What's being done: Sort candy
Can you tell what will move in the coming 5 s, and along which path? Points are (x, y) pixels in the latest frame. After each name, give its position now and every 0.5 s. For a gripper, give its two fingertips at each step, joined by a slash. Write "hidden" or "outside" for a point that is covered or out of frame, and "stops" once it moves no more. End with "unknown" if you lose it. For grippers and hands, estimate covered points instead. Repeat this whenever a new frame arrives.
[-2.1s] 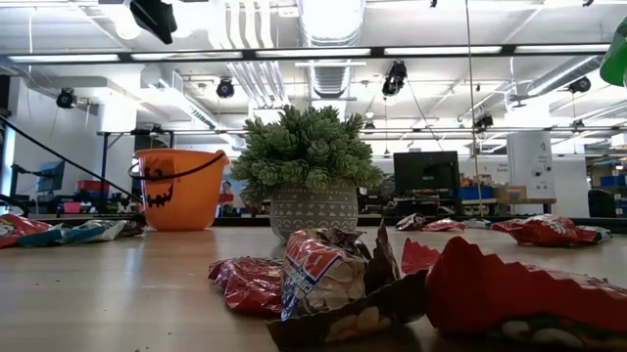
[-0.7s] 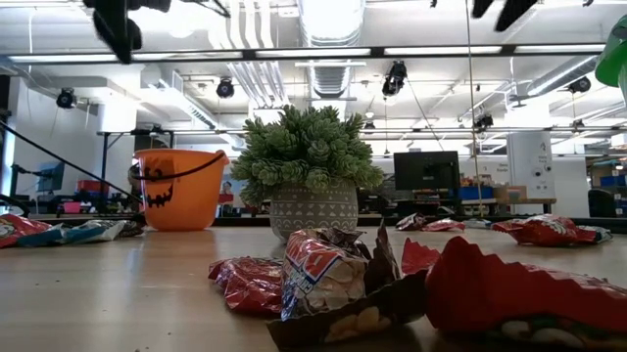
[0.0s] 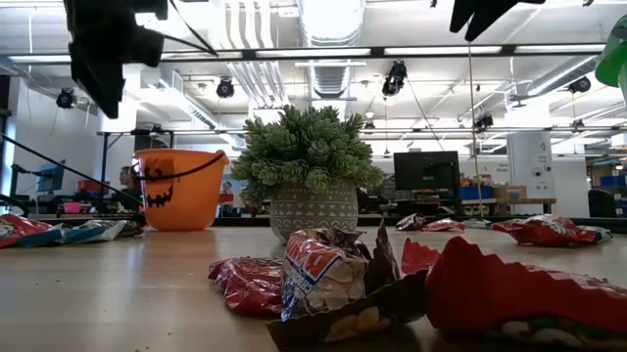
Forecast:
blue and white candy bar: (92, 232) (92, 232) (92, 232) (92, 232) (92, 232) (92, 232) (92, 232) (93, 232) (101, 224) (142, 179) (183, 135)
robot's left gripper: (115, 118)/(118, 104) (108, 167)/(110, 157) (106, 179)/(103, 172) (101, 177)/(104, 166) (94, 178)/(110, 168) (90, 198)/(113, 194) (80, 218)/(104, 216) (81, 228)/(111, 228) (84, 242)/(92, 242) (95, 220)/(96, 220) (174, 143)/(175, 143)
robot's right gripper: (456, 32)/(468, 40) (462, 22)/(473, 32) (457, 22)/(470, 32) (448, 17)/(461, 28) (453, 15)/(464, 27) (456, 14)/(464, 26) (466, 7)/(472, 21) outside/(478, 14) outside/(483, 9) outside/(481, 8) outside

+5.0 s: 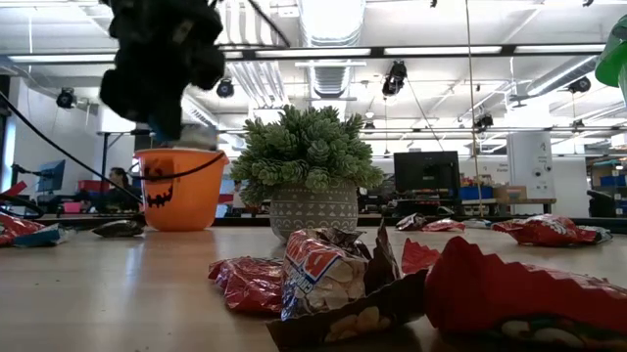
blue and white candy bar: (183, 135) (205, 80) (245, 5) hidden hidden hidden hidden hidden hidden hidden hidden
robot's left gripper: (174, 143)/(175, 143) (196, 90)/(196, 90) (238, 14)/(238, 14) outside outside outside outside outside outside (263, 4)/outside (239, 34)/(235, 28)

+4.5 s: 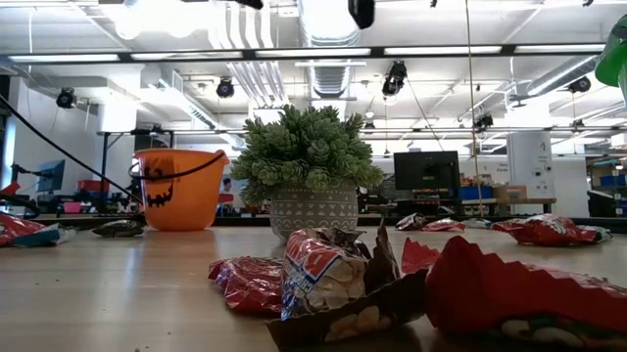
robot's left gripper: (261, 7)/outside (239, 34)/(235, 29) (236, 42)/(232, 37) (229, 45)/(225, 41) (211, 52)/(206, 46) (164, 58)/(157, 49) (155, 49)/(147, 39) (151, 46)/(145, 34) (145, 36)/(138, 24) stops
robot's right gripper: outside outside outside outside outside outside outside outside outside outside (391, 10)/(411, 51)

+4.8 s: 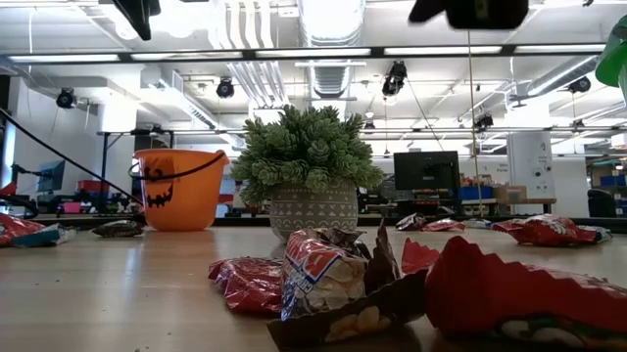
tan and brown Snickers bar: (341, 287) (341, 287) (341, 287) (341, 287) (341, 287) (341, 287) (341, 287) (341, 287) (344, 289) (359, 294) (374, 300)
robot's right gripper: outside/(416, 15) outside/(390, 45) (273, 40)/(322, 89) (282, 57)/(333, 106) (324, 98)/(373, 140) (317, 135)/(372, 179) (332, 145)/(386, 186) (343, 167)/(391, 203) (290, 198)/(348, 241) (310, 209)/(355, 242) (348, 221)/(349, 221)

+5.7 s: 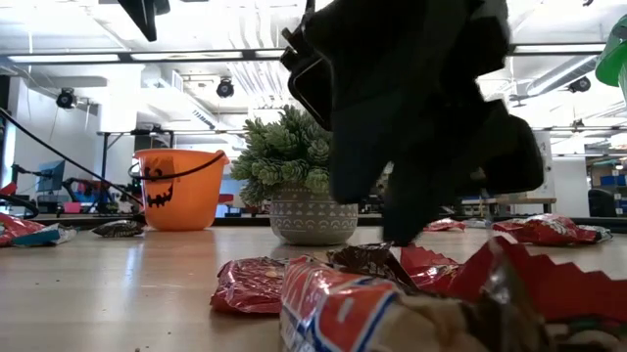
tan and brown Snickers bar: (398, 308) (398, 308) (398, 308) (394, 309) (399, 295) (445, 157) (425, 65) (381, 50) (337, 81) (325, 92) (327, 103)
red M&M's packet: (529, 295) (528, 293) (527, 290) (527, 292) (534, 290) (539, 284) stops
robot's left gripper: (152, 40)/(144, 29) (152, 40)/(144, 29) (152, 40)/(144, 30) (152, 40)/(144, 30) (153, 41)/(145, 31) (151, 43)/(143, 33) (151, 44)/(144, 34) (157, 49)/(152, 42) (165, 51)/(164, 52) (158, 61)/(162, 64) (160, 63)/(165, 67)
robot's right gripper: (373, 161)/(408, 203) (365, 167)/(413, 224) (371, 180)/(419, 234) (324, 203)/(384, 268) (357, 244)/(360, 247) (396, 98)/(396, 98) (397, 28)/(397, 28) (366, 41)/(366, 41) (339, 75)/(339, 75) (338, 83)/(338, 83) (330, 105)/(330, 105)

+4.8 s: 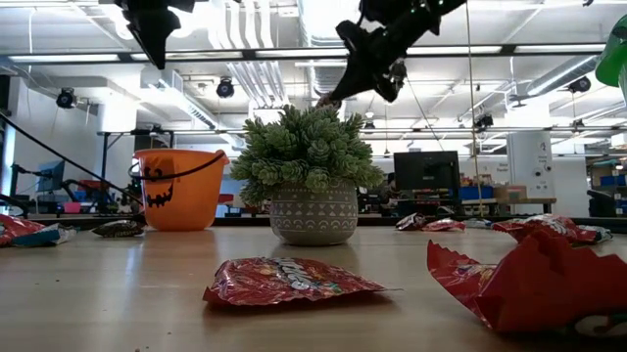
robot's left gripper: (156, 63)/(161, 67) (160, 63)/(165, 67) (160, 63)/(165, 67) (161, 63)/(166, 67) (160, 64)/(166, 68) (161, 66)/(168, 69) (168, 74)/(171, 78) (159, 64)/(162, 68) (154, 58)/(158, 63) (152, 68)/(154, 73) (147, 72)/(148, 77)
robot's right gripper: (335, 99)/(335, 99) (326, 112)/(327, 114) (325, 110)/(329, 116) (322, 100)/(326, 105) (327, 95)/(331, 101) (367, 117)/(379, 120) (379, 157)/(395, 158) (407, 176)/(423, 173) (417, 194)/(437, 193) (402, 198)/(422, 199) (401, 203)/(421, 204)

